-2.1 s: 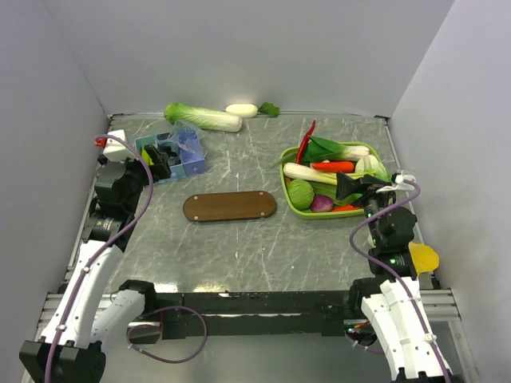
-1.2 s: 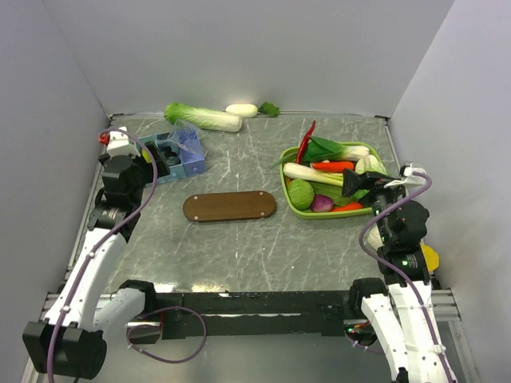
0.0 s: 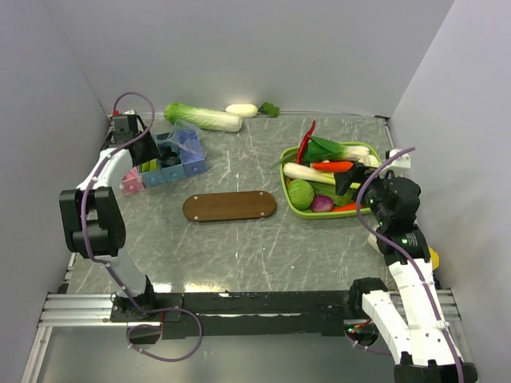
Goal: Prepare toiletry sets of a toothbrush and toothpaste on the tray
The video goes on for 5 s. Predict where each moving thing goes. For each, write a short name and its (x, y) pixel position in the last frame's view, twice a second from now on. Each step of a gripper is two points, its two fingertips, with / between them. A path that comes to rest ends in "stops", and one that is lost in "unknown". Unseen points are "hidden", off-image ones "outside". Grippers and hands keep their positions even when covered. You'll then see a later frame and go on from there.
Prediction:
dark tinted glass cup: (168, 155) (168, 155) (168, 155) (168, 155) (168, 155) (168, 155) (166, 155) (163, 154) (159, 154) (162, 152) (184, 152)
robot's left gripper: (146, 159)/(158, 154) (151, 160)/(160, 157) (154, 160)/(160, 157) (157, 157)/(158, 157) (157, 157)/(158, 156) (156, 156)/(157, 156) (154, 155)/(154, 155) (150, 152)/(150, 152) (145, 153)/(145, 153) (147, 151)/(148, 151) (164, 150)/(165, 149)
robot's right gripper: (336, 172)/(361, 176) (336, 172)/(360, 176) (336, 172)/(360, 176) (335, 173)/(359, 176) (334, 173)/(358, 177) (334, 173)/(358, 177) (334, 174)/(358, 178) (334, 175)/(358, 179) (336, 172)/(360, 176) (333, 171)/(356, 174) (304, 172)/(326, 172)

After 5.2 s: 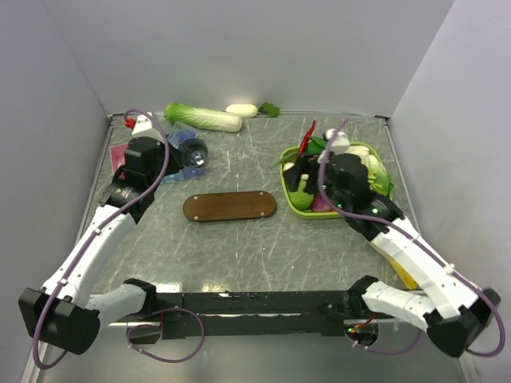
dark tinted glass cup: (193, 153) (209, 165) (224, 176) (228, 180) (229, 182) (239, 192) (252, 197) (254, 206) stops
robot's left gripper: (179, 152)/(180, 152) (204, 167)/(205, 167) (212, 173)/(213, 173) (215, 176)/(216, 176) (217, 175)/(223, 175) (219, 170)/(237, 171) (238, 175)/(253, 181) (239, 182)/(253, 188) (242, 184)/(255, 191) (246, 189)/(255, 195) (253, 193)/(254, 193)
robot's right gripper: (284, 172)/(306, 170) (242, 168)/(263, 166) (231, 170)/(244, 168) (236, 176)/(241, 176) (242, 176)/(242, 176) (249, 182)/(249, 182) (262, 193)/(262, 193) (262, 197)/(262, 197) stops

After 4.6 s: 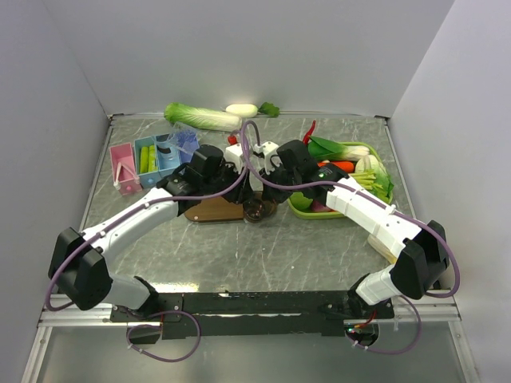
dark tinted glass cup: (255, 207) (259, 207) (257, 204) (250, 206) (243, 203) (240, 202) (242, 200) (244, 199) (249, 203) (254, 205) (254, 205)
robot's left gripper: (248, 190)/(254, 195) (254, 193)/(254, 193) (253, 190)/(253, 190) (242, 195)/(242, 195) (233, 192)/(233, 192) (230, 190)/(230, 190) (231, 189)/(231, 189) (232, 189)/(242, 190) (235, 184)/(253, 187) (237, 185)/(256, 190) (245, 194)/(252, 196)
robot's right gripper: (263, 197)/(263, 197) (266, 196)/(266, 196) (265, 191)/(266, 191) (261, 183)/(269, 180) (256, 190)/(270, 187) (250, 196)/(261, 194) (247, 197)/(252, 196) (253, 197)/(253, 197) (256, 200)/(256, 200) (263, 198)/(263, 198) (264, 195)/(264, 195)

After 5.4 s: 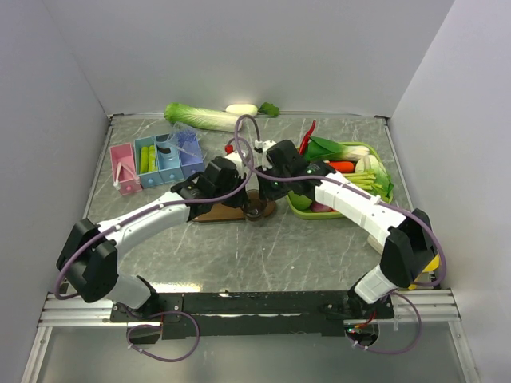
dark tinted glass cup: (254, 205) (249, 205) (246, 203) (245, 202) (251, 201) (260, 199) stops
robot's left gripper: (246, 197)/(246, 197) (240, 198)/(240, 198) (237, 195)/(237, 195) (235, 194)/(236, 194) (231, 186)/(248, 189) (217, 174)/(242, 177) (166, 156)/(195, 154) (168, 160)/(197, 159) (169, 160)/(198, 159) stops
robot's right gripper: (260, 197)/(264, 195) (258, 190)/(270, 187) (251, 196)/(262, 193) (254, 198)/(255, 197) (258, 197)/(258, 197) (280, 188)/(280, 188) (277, 190)/(277, 190) (274, 190)/(274, 190) stops

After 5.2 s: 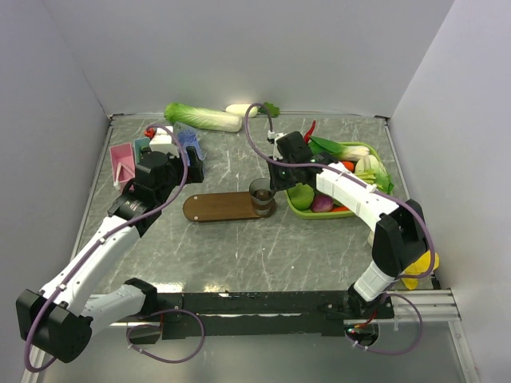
robot's left gripper: (173, 162)/(201, 162) (173, 163)/(202, 163) (164, 162)/(191, 158) (163, 154)/(189, 150) (160, 131)/(182, 131) (168, 131)/(179, 131) (167, 134)/(176, 135) (169, 134)/(176, 134) (170, 135)/(174, 135) (172, 134)/(173, 134) (171, 126)/(172, 126)
robot's right gripper: (272, 187)/(275, 186) (268, 186)/(277, 183) (263, 176)/(279, 171) (279, 175)/(297, 167) (288, 186)/(307, 177) (290, 185)/(309, 176) (291, 187)/(310, 178) (291, 188)/(310, 180) stops

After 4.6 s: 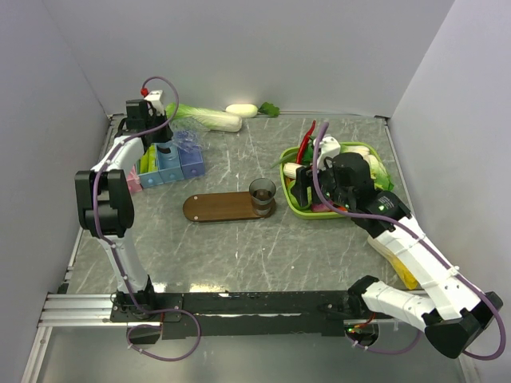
clear plastic toothbrush holder: (188, 134) (185, 129) (205, 134) (200, 152) (206, 179) (215, 187) (215, 188) (216, 190) (216, 192) stops
robot's left gripper: (172, 134)/(173, 134) (170, 123)/(171, 123) (189, 126)/(190, 126) (184, 150)/(185, 150) (190, 166)/(191, 166) (200, 169)/(200, 170) (203, 171)/(203, 171) (203, 171)/(203, 171) (202, 172)/(203, 172) stops
robot's right gripper: (292, 189)/(311, 182) (294, 189)/(314, 182) (295, 189)/(315, 181) (270, 179)/(287, 168) (225, 188)/(236, 172) (213, 192)/(220, 177) (213, 193)/(219, 181) (214, 192)/(217, 185) (213, 193)/(216, 187) (212, 195)/(215, 189) (208, 196)/(215, 183)

